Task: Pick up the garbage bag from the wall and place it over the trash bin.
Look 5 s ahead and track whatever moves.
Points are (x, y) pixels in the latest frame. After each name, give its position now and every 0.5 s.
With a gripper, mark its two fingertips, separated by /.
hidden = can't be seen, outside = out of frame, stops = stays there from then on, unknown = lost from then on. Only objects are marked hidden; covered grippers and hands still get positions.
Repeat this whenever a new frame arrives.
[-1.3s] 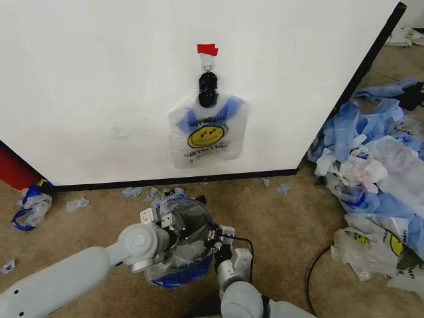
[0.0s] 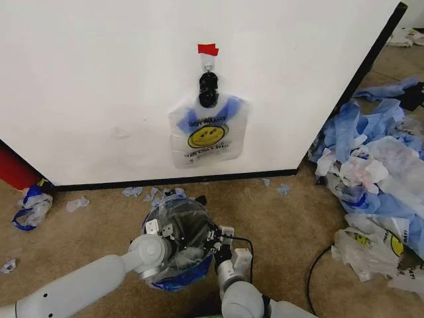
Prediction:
robot's left gripper: (186, 245)/(186, 245) (185, 242)/(185, 242) (183, 239)/(183, 239) (185, 233)/(185, 233) (183, 232)/(183, 232) (183, 233)/(183, 233) (185, 245)/(185, 245) (182, 244)/(182, 244) (181, 242)/(181, 242) (187, 245)/(187, 245) (187, 237)/(188, 237)

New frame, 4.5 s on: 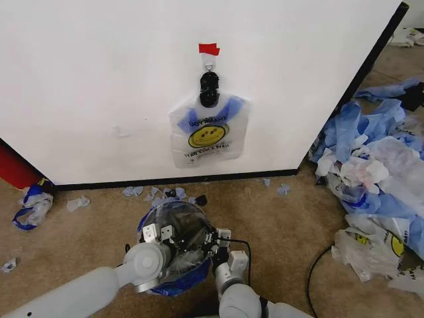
translucent smiley plastic bag with blue handles: (175, 248) (177, 244) (177, 244) (176, 244) (180, 240) (187, 234) (187, 233) (190, 226) stops
round black trash bin: (176, 241) (178, 238) (178, 238) (177, 238) (181, 235) (188, 230) (189, 229) (191, 222) stops
robot's left gripper: (187, 245)/(187, 245) (187, 237)/(188, 237) (179, 229)/(179, 229) (177, 228)/(177, 228) (166, 196)/(167, 196) (163, 176)/(164, 176) (163, 177)/(163, 177) (163, 175)/(163, 175) (164, 172)/(167, 173) (157, 159)/(168, 159) (118, 155)/(145, 160)
robot's right gripper: (209, 225)/(208, 225) (208, 224)/(208, 224) (208, 224)/(208, 224) (207, 222)/(207, 222) (210, 220)/(210, 220) (219, 213)/(218, 213) (219, 216)/(219, 216) (228, 215)/(216, 214) (238, 212)/(215, 212) (255, 175)/(232, 175) (314, 143)/(288, 143)

